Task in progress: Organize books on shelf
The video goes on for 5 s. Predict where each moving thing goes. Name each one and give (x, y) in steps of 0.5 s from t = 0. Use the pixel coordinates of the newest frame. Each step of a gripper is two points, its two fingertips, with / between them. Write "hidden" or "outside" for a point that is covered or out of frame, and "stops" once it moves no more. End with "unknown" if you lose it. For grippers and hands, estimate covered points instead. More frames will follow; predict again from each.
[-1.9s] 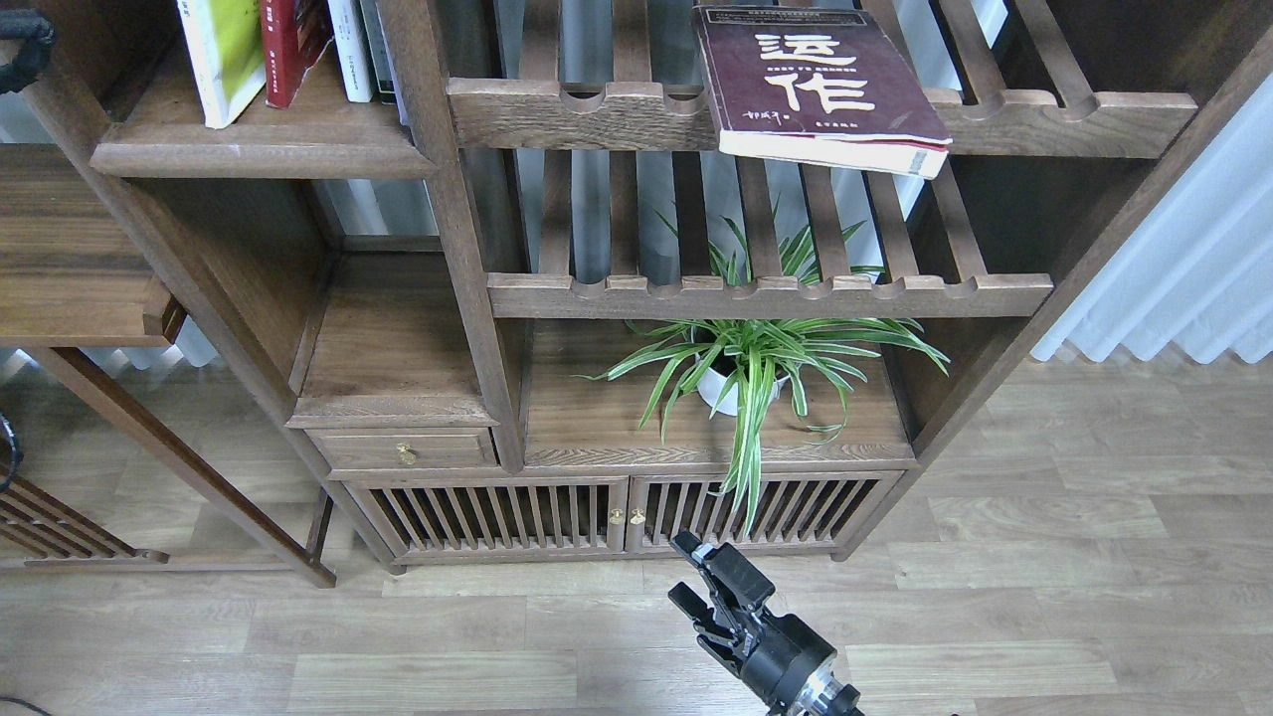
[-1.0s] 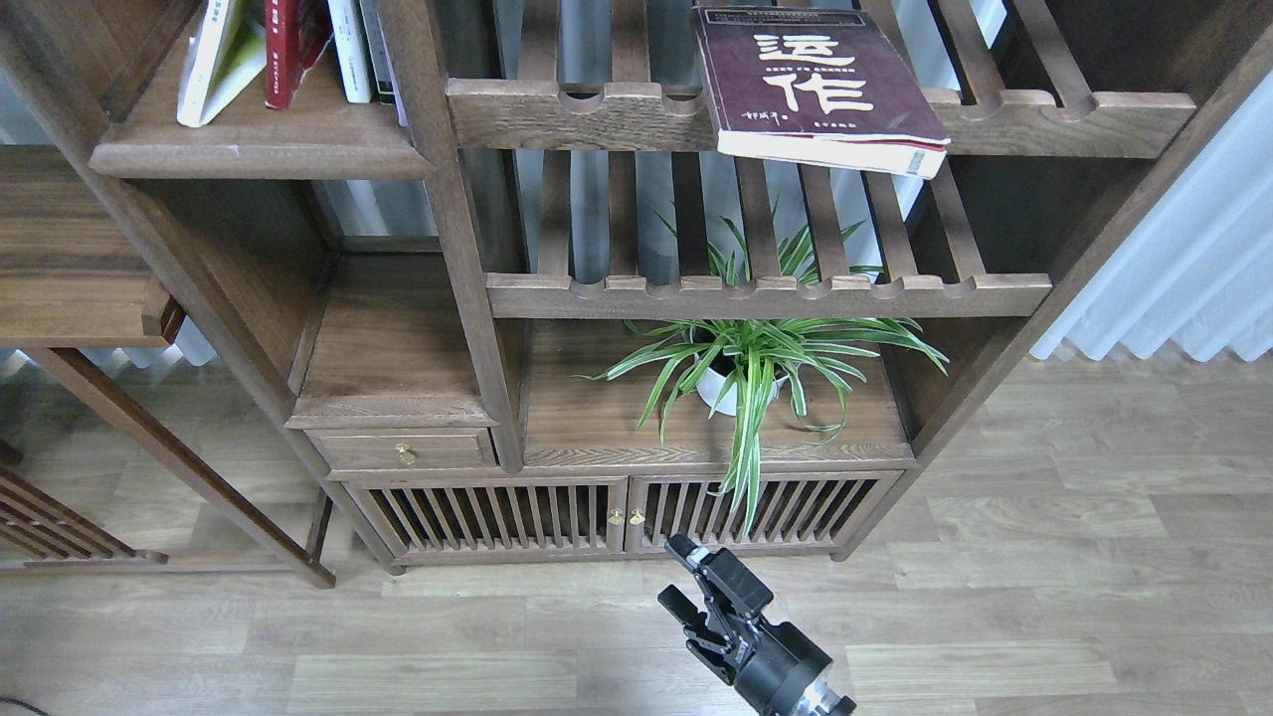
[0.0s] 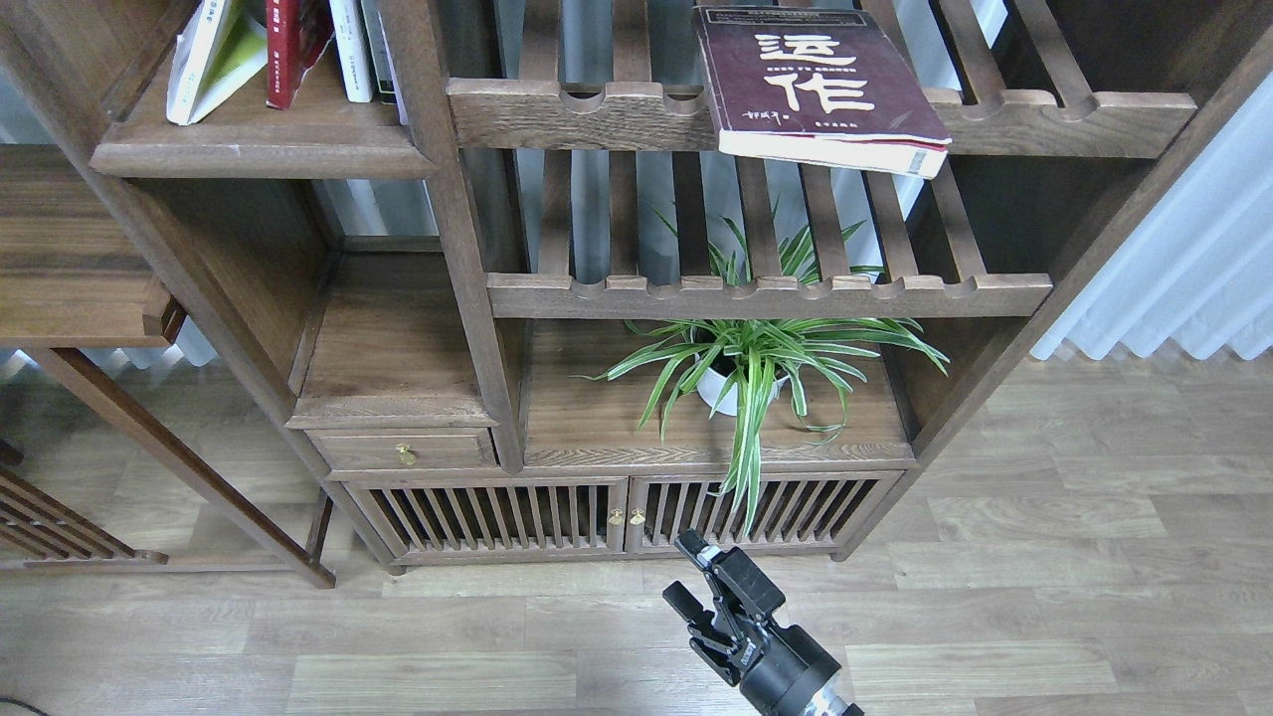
maroon book with white characters: (818, 85) (818, 85) (818, 85) (818, 85) (818, 85) (818, 85) (818, 85) (814, 74) (809, 72) (775, 133) (716, 404)
left gripper: outside outside (189, 72)/(195, 92) (284, 304)/(284, 324) (248, 314)/(248, 333) (221, 324)/(221, 342) (221, 328)/(221, 346) (213, 324)/(213, 342) (202, 323)/(204, 341) (206, 345)/(208, 362) (282, 424)/(292, 449)
right gripper: (686, 537)/(668, 591) (687, 538)/(670, 590) (684, 532)/(665, 587) (692, 457)/(669, 508) (749, 268)/(718, 324) (808, 135)/(770, 193) (849, 101)/(812, 179) (845, 97)/(827, 167) (849, 88)/(836, 158) (821, 173)/(811, 241) (767, 437)/(771, 496)

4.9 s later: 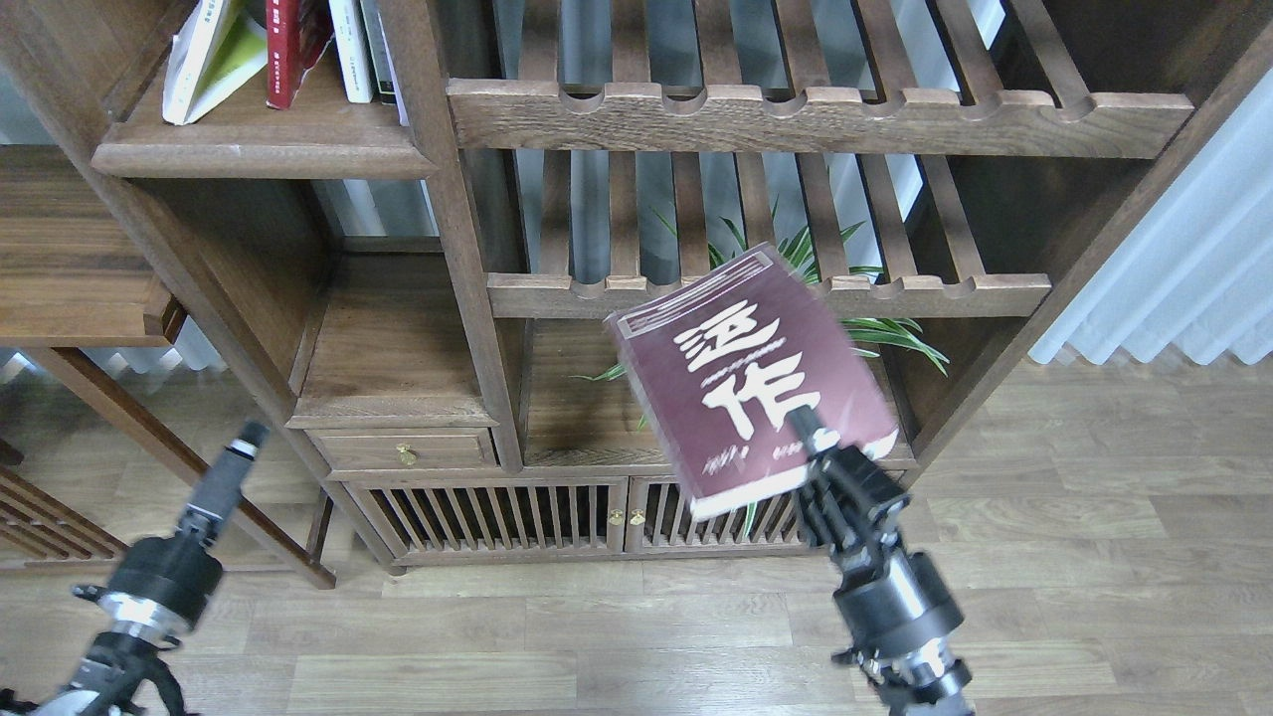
maroon book with white characters: (752, 380) (614, 472) (579, 488) (574, 513) (557, 537) (485, 540) (315, 431) (343, 453) (298, 345) (179, 168) (95, 50)
left gripper: (253, 430)/(257, 445) (367, 408)/(391, 458) (466, 446)/(478, 488) (509, 482)/(510, 516) (495, 500)/(492, 530) (434, 493)/(437, 516) (277, 391)/(284, 413) (300, 415)/(306, 437) (242, 297)/(251, 320) outside outside
right gripper: (800, 416)/(800, 475) (674, 497)/(688, 553) (634, 509)/(650, 566) (612, 533)/(628, 591) (612, 557)/(628, 609) (673, 594)/(681, 642) (697, 597)/(701, 644) (695, 581)/(697, 629) stops

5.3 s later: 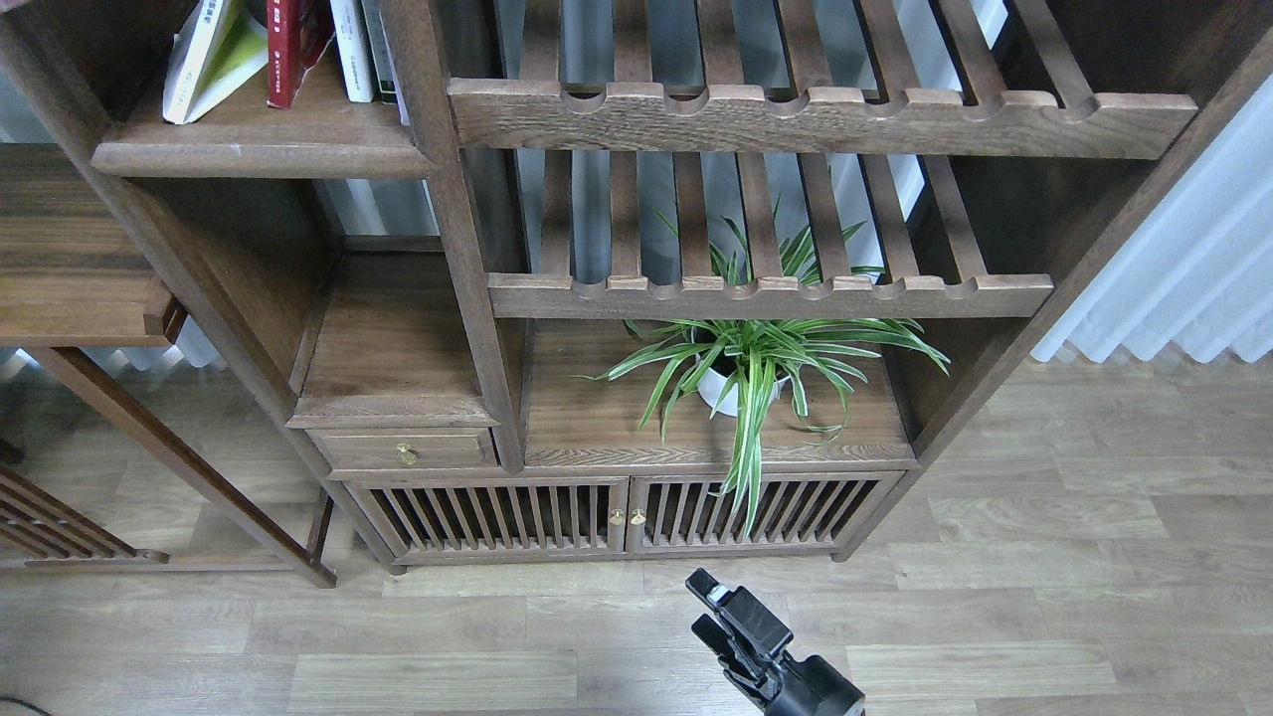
green and white book: (215, 48) (220, 42) (218, 38) (216, 38) (227, 35) (233, 25) (233, 14) (229, 9) (219, 0) hidden hidden

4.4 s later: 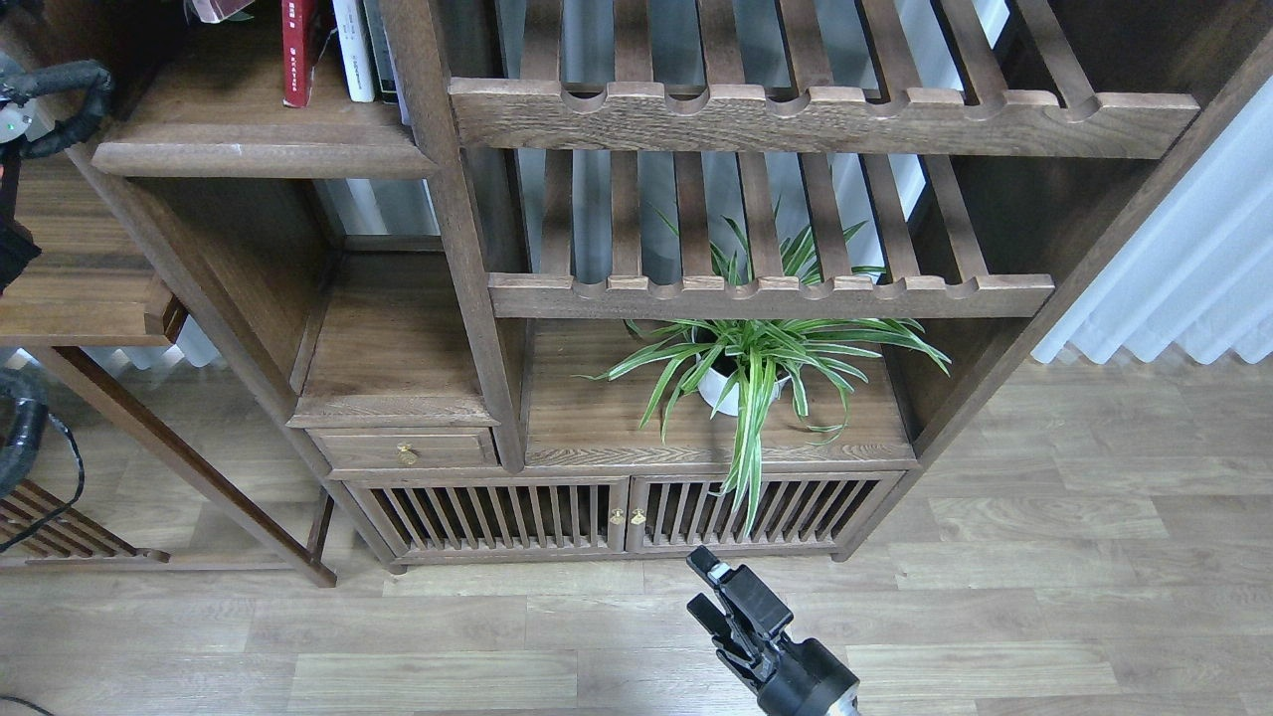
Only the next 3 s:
maroon book with white characters: (219, 0) (231, 10) (243, 20) (251, 33) stops
left gripper: outside outside outside outside outside (207, 46)/(216, 57) (360, 400)/(360, 420)
right gripper: (696, 557)/(694, 605) (698, 558)/(696, 606) (700, 559)/(698, 607) (698, 559)/(697, 605) (694, 561)/(692, 608) (696, 547)/(690, 595) (694, 521)/(688, 565)

